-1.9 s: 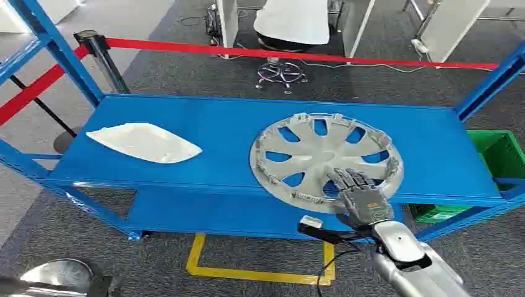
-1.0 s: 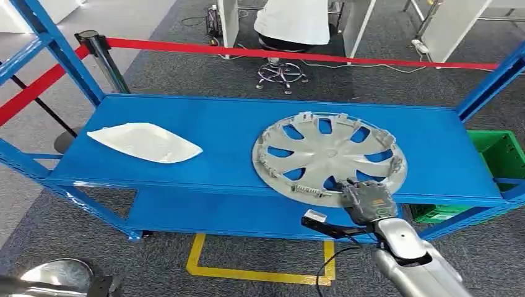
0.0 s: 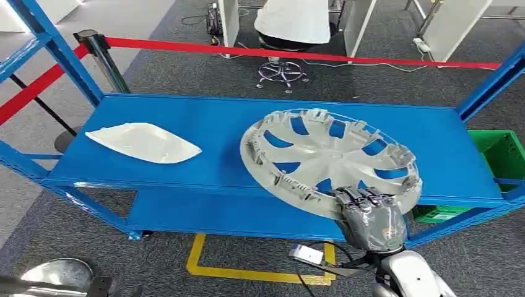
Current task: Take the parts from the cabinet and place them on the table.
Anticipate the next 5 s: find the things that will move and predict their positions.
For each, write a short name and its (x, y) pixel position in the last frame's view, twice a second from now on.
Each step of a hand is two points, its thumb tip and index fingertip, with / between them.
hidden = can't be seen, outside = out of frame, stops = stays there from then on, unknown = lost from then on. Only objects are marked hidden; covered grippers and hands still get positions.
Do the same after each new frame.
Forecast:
grey plastic hubcap: (331, 164) (327, 190) (312, 199) (309, 211) (307, 216) (293, 231) (293, 240) (300, 240) (310, 242) (327, 246) (347, 252)
right robot hand: (336, 210)/(331, 191) (339, 223)/(331, 201) (343, 231)/(333, 211) (341, 225)/(336, 210) (340, 225)/(335, 211) (345, 229)/(339, 214) (349, 238)/(344, 222) (356, 238)/(349, 222) (368, 241)/(361, 225) (390, 247)/(389, 232) (415, 258)/(417, 241)

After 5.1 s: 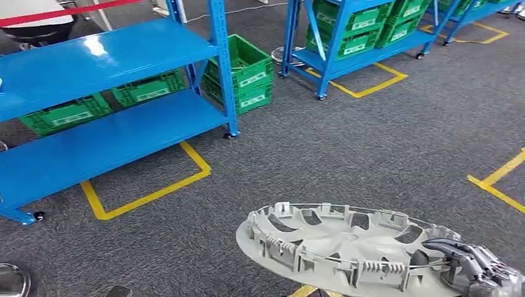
grey plastic hubcap: (351, 254) (395, 240) (438, 226) (495, 233) (520, 233) hidden hidden hidden hidden hidden hidden

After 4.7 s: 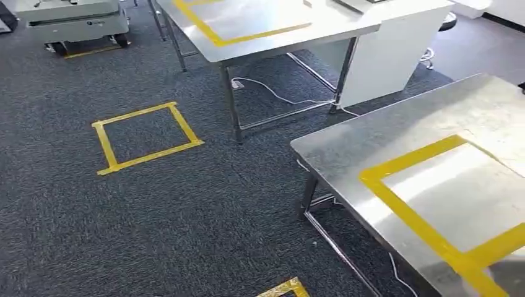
grey plastic hubcap: hidden hidden (522, 229) (521, 238) (522, 224) hidden hidden (522, 226) (523, 231) (523, 237) (523, 242)
human hand on the left: outside outside outside outside outside outside (352, 21)/(341, 21) (355, 24)/(345, 24) (336, 22)/(324, 22) (334, 26)/(324, 25) (365, 28)/(357, 30)
human hand on the right: outside outside outside outside (494, 44)/(501, 49) (477, 40)/(484, 45) (456, 35)/(463, 39) (457, 38)/(463, 42) (436, 34)/(444, 38) (437, 39)/(444, 43) (426, 40)/(433, 45)

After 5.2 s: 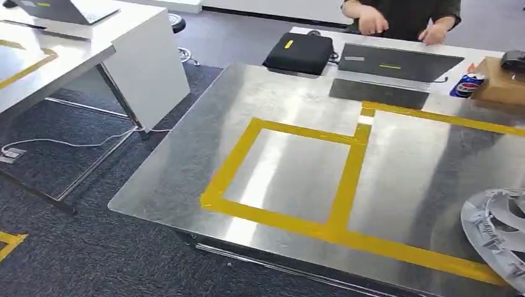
grey plastic hubcap: (523, 243) (523, 236) (523, 227) (506, 216) (441, 202) (436, 205) (433, 206) (418, 200) (404, 195) (407, 174) (392, 150)
right robot hand: outside outside outside outside (411, 233)/(420, 223) (418, 240)/(428, 231) (418, 247)/(425, 227) (402, 259)/(424, 223) (386, 272)/(422, 220) (374, 277)/(431, 227) (370, 280)/(445, 220)
human hand on the left: (386, 29)/(379, 33) (423, 32)/(418, 38) (371, 34)/(363, 35) (329, 36)/(319, 34) (327, 37)/(318, 36) (328, 37)/(318, 37) (328, 37)/(317, 37) (323, 34)/(312, 33) (318, 30)/(308, 30) (326, 24)/(316, 23) (319, 16)/(309, 15)
human hand on the right: (419, 39)/(426, 44) (445, 39)/(454, 48) (444, 48)/(451, 54) (441, 55)/(448, 59) (435, 54)/(443, 58) (435, 55)/(443, 59) (436, 54)/(443, 59) (433, 46)/(440, 52) (430, 38)/(436, 45) (428, 39)/(436, 43) (418, 26)/(425, 30)

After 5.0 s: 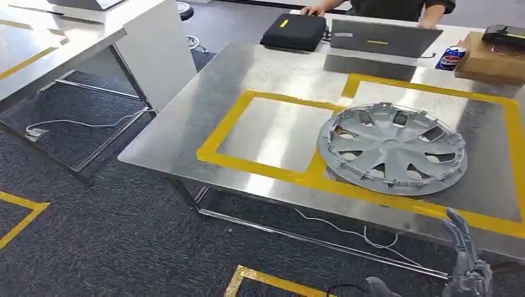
grey plastic hubcap: (392, 150) (413, 138) (434, 126) (455, 113) hidden hidden hidden hidden hidden hidden hidden
right robot hand: (370, 280)/(445, 220) outside outside outside outside (427, 293)/(458, 243) (417, 295)/(435, 270) outside outside outside outside

